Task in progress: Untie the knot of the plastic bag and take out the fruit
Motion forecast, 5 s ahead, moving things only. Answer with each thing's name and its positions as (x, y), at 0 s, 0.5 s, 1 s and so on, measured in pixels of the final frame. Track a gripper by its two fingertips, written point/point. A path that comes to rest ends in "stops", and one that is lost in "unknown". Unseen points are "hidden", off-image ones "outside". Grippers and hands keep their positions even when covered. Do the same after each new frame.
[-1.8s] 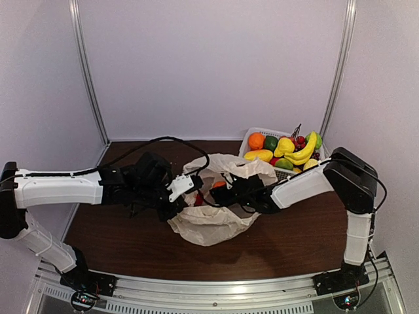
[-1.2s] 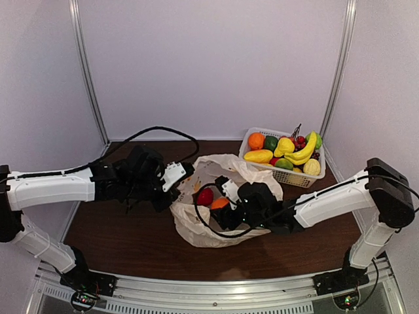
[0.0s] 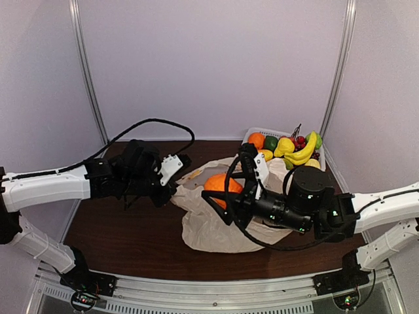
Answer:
white plastic bag: (232, 207) (236, 217) (209, 200) (195, 199) (193, 196) (192, 194) (191, 194) (191, 195) (191, 196) (191, 196) (195, 200)
orange fruit: (223, 190) (195, 167) (270, 120) (300, 128) (298, 144) (296, 150) (294, 152) (294, 152) (294, 152) hidden (294, 151)
yellow lemon: (284, 147) (284, 147) (284, 147) (284, 147) (282, 148) (280, 150) (276, 150) (276, 150) (276, 150) hidden (276, 150)
robot's left gripper: (178, 187)/(178, 187) (179, 188)/(179, 188) (158, 167)/(158, 167) (143, 160)/(143, 160) (148, 165)/(148, 165) (150, 168)/(150, 168) (152, 169)/(152, 169) (157, 172)/(157, 172) (166, 173)/(166, 173) (151, 163)/(167, 173) (145, 190)/(164, 191)
robot's right gripper: (202, 195)/(218, 180) (168, 176)/(187, 158) (264, 107)/(286, 106) (288, 130)/(305, 130) (289, 134)/(305, 134) (287, 137)/(307, 137) (287, 137)/(307, 137) (283, 125)/(305, 126) (241, 142)/(260, 131) (206, 191)/(225, 171) (203, 209)/(221, 192)

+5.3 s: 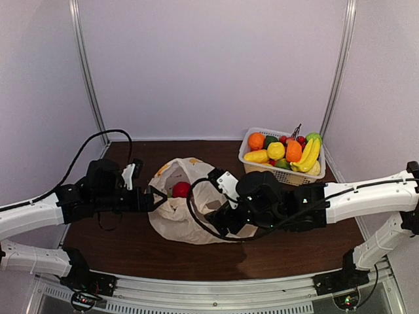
robot's left gripper: (149, 199)/(166, 197) (157, 198)/(162, 197) (159, 200)/(159, 200) (160, 200)/(160, 200) (159, 203)/(162, 202) (149, 205)/(166, 204) (155, 213)/(161, 212) (150, 213)/(150, 213) (143, 164)/(160, 164) (164, 171)/(178, 172) (178, 181)/(186, 181)
robot's right gripper: (205, 217)/(226, 197) (184, 216)/(207, 190) (169, 228)/(188, 207) (165, 237)/(165, 237) (153, 247)/(158, 241) (160, 221)/(177, 208) (174, 211)/(187, 205) (200, 209)/(211, 204) (197, 209)/(211, 202) (195, 206)/(210, 201) (191, 204)/(208, 197)

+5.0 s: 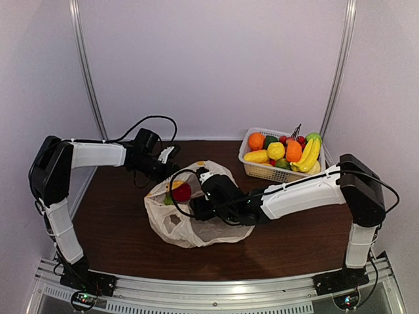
red round fruit: (182, 192) (185, 196) (187, 196) (188, 196) (186, 197) (176, 201) (194, 174) (257, 134) (273, 127) (279, 127) (282, 131)
robot's left gripper: (178, 181)/(186, 181) (180, 188)/(181, 188) (182, 191)/(182, 191) (182, 191)/(182, 191) (182, 190)/(182, 190) (181, 190)/(181, 190) (181, 190)/(181, 190) (177, 181)/(180, 181) (163, 167)/(176, 170) (153, 160)/(166, 161) (152, 159)/(166, 161)
robot's right gripper: (191, 204)/(208, 197) (182, 207)/(202, 200) (179, 202)/(199, 194) (182, 204)/(197, 198) (184, 204)/(198, 196) (173, 214)/(187, 201) (186, 189)/(203, 176) (247, 144)/(268, 137) (268, 136)/(285, 131) (273, 133)/(288, 131) (277, 135)/(291, 133)

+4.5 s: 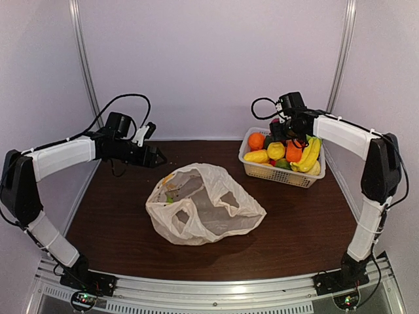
red round fruit: (280, 127) (282, 132) (284, 136) hidden hidden (289, 141) (289, 141) hidden (289, 141) stops
robot's left gripper: (153, 159)/(166, 161) (152, 159)/(166, 161) (153, 159)/(166, 161) (154, 159)/(167, 161) (154, 160)/(167, 161) (155, 160)/(167, 161) (147, 152)/(161, 154) (138, 170)/(149, 170) (144, 201)/(154, 199) (148, 216)/(160, 211) (152, 215)/(162, 209)
robot's right gripper: (274, 133)/(289, 131) (277, 135)/(291, 133) (279, 136)/(293, 134) (279, 138)/(295, 136) (278, 139)/(296, 136) (278, 135)/(298, 132) (286, 117)/(309, 115) (252, 139)/(271, 128) (213, 193)/(225, 178) (182, 233)/(196, 212) (185, 233)/(195, 221)

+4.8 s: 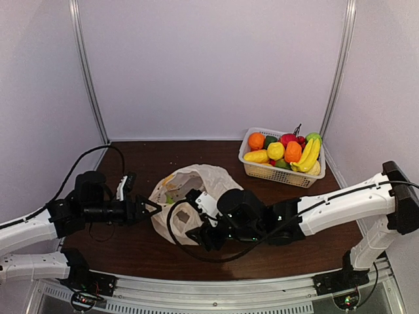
white plastic bag: (201, 205) (200, 205) (198, 205) (199, 209) (199, 211) (199, 207) (200, 201) (199, 199) (199, 199) (200, 198) (201, 195)
green pear: (170, 201) (170, 202) (170, 204) (169, 204) (169, 205) (169, 204) (169, 203) (169, 195) (169, 195) (171, 194) (174, 193)
robot's left gripper: (152, 214)/(161, 209) (156, 219)/(166, 212) (164, 218)/(165, 218) (159, 222)/(159, 222) (159, 219)/(159, 219) (160, 217)/(160, 217) (171, 214)/(171, 214) (146, 197)/(161, 197) (134, 197)/(151, 190) (150, 188)/(164, 183) (159, 190)/(166, 187)
robot's right gripper: (186, 235)/(199, 219) (180, 241)/(182, 239) (173, 251)/(178, 242) (177, 229)/(186, 215) (175, 210)/(183, 199) (183, 217)/(189, 208) (184, 208)/(191, 202) (191, 203)/(199, 198) (191, 203)/(200, 198) (189, 201)/(200, 195) (181, 186)/(199, 181)

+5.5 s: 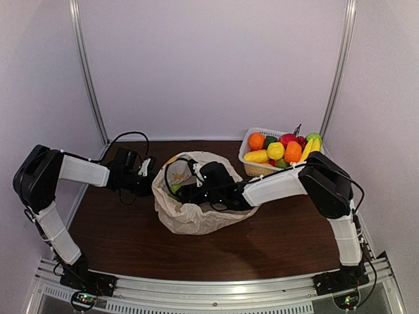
white plastic bag: (202, 193) (201, 192) (203, 188) (205, 190) (207, 192) (210, 201) (212, 204) (212, 204) (211, 204) (210, 205) (209, 209)
green pear: (177, 191) (179, 189) hidden (185, 187) (184, 189) (186, 202) (186, 207) (185, 208) (180, 209) (173, 211) (170, 213)
robot's left gripper: (165, 189)/(166, 189) (170, 194)/(170, 194) (174, 196)/(174, 196) (170, 194)/(170, 194) (168, 194)/(168, 194) (173, 212)/(173, 212) (166, 213)/(173, 214) (166, 193)/(184, 192) (169, 197)/(181, 197) (174, 199)/(177, 199) (174, 203)/(174, 203)
robot's right gripper: (177, 192)/(196, 187) (172, 193)/(189, 188) (176, 188)/(186, 184) (184, 188)/(193, 184) (193, 189)/(201, 183) (190, 191)/(204, 183) (191, 199)/(208, 191) (189, 198)/(207, 189) (190, 202)/(208, 194) (186, 201)/(203, 194) (174, 204)/(190, 197)

